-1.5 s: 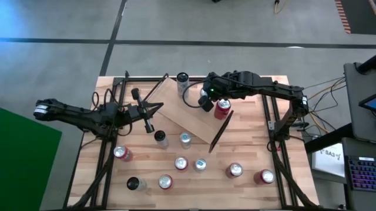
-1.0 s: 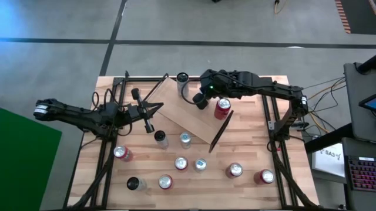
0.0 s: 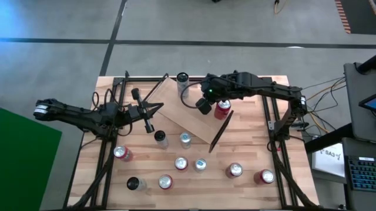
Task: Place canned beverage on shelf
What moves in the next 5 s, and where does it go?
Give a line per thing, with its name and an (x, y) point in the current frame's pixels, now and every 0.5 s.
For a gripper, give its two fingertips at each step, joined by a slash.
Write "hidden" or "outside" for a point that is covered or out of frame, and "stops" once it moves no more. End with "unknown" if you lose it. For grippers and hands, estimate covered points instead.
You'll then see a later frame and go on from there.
robot's left gripper: (164, 104)/(164, 104) (165, 108)/(165, 108) (188, 107)/(188, 107) (197, 106)/(197, 106) (200, 101)/(200, 101) (200, 97)/(200, 97) (202, 99)/(202, 99) (201, 96)/(201, 96) stops
robot's right gripper: (205, 96)/(205, 96) (202, 86)/(202, 85) (217, 79)/(217, 79) (218, 82)/(218, 82) (220, 86)/(220, 86) stops

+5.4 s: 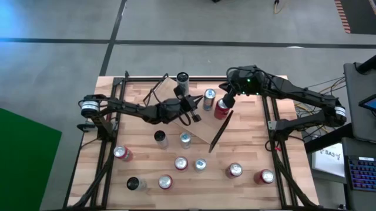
robot's left gripper: (203, 96)/(203, 96) (204, 99)/(204, 99) (201, 101)/(201, 101) (193, 109)/(193, 109) (181, 126)/(181, 126) (165, 127)/(165, 127) (164, 128)/(164, 128) (167, 129)/(167, 129) (170, 128)/(170, 128) (172, 124)/(172, 124) (172, 124)/(172, 124)
robot's right gripper: (219, 86)/(219, 86) (214, 87)/(214, 87) (214, 83)/(214, 83) (216, 92)/(216, 92) (211, 98)/(211, 98) (205, 105)/(205, 105) (202, 103)/(202, 103) (203, 99)/(203, 99) (204, 101)/(204, 101) stops

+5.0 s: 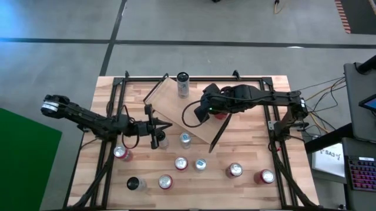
robot's left gripper: (172, 124)/(172, 124) (172, 124)/(172, 124) (172, 125)/(172, 125) (172, 125)/(172, 125) (172, 128)/(172, 128) (175, 131)/(175, 131) (179, 132)/(179, 132) (175, 141)/(175, 141) (167, 147)/(167, 147) (166, 150)/(166, 150) (167, 151)/(167, 151)
robot's right gripper: (206, 103)/(206, 103) (207, 100)/(207, 100) (206, 98)/(206, 98) (203, 115)/(203, 115) (207, 130)/(207, 130) (213, 128)/(213, 128) (219, 127)/(219, 127) (224, 125)/(224, 125) stops

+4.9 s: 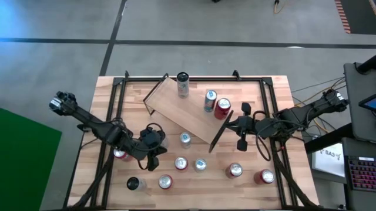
pink soda can: (123, 154) (123, 154) (123, 154) hidden hidden hidden hidden hidden hidden hidden (135, 152)
robot's left gripper: (167, 151)/(167, 151) (167, 150)/(167, 150) (153, 155)/(153, 156) (139, 163)/(139, 163) (125, 165)/(125, 165) (120, 152)/(125, 160) (117, 145)/(124, 157) (118, 146)/(126, 157) (121, 146)/(128, 156) (124, 146)/(130, 156) (126, 143)/(133, 154)
robot's right gripper: (223, 125)/(223, 125) (223, 125)/(223, 125) (223, 125)/(223, 125) (223, 125)/(223, 125) (223, 132)/(223, 132) (223, 134)/(223, 134) stops

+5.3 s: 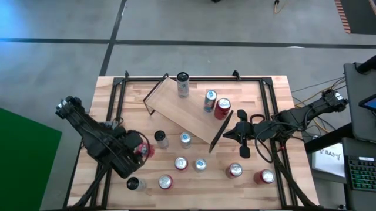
pink soda can: (144, 151) (154, 137) (164, 123) (172, 108) (175, 104) (178, 103) (180, 103) (179, 104) stops
robot's left gripper: (135, 141)/(142, 152) (143, 131)/(149, 143) (156, 112)/(161, 126) (169, 98)/(168, 112) (172, 93)/(169, 105) (175, 94)/(172, 106) (177, 95)/(174, 108) (179, 92)/(177, 106) (176, 83)/(176, 99) (170, 99)/(171, 117) (166, 113)/(167, 129)
robot's right gripper: (223, 136)/(223, 136) (223, 136)/(223, 136) (223, 136)/(223, 136) (223, 136)/(223, 136) (223, 136)/(223, 136) (223, 136)/(223, 136) (223, 136)/(223, 136) (223, 136)/(223, 136) (223, 136)/(223, 136) (218, 136)/(218, 136) (208, 141)/(208, 141)

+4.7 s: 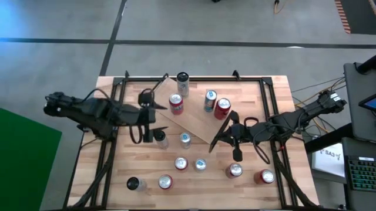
robot's left gripper: (167, 109)/(168, 125) (165, 116)/(166, 131) (164, 109)/(168, 121) (171, 119)/(171, 120) (178, 115)/(178, 115) (180, 109)/(180, 109) (174, 103)/(174, 103) (169, 102)/(169, 102) (169, 85)/(169, 85) (171, 92)/(173, 97) (172, 91)/(177, 106)
robot's right gripper: (215, 138)/(215, 138) (205, 142)/(205, 142) (204, 139)/(204, 139) (203, 138)/(203, 138) (203, 138)/(203, 138) (203, 138)/(203, 138) (204, 138)/(204, 138) (206, 136)/(206, 136) (210, 117)/(210, 117) stops

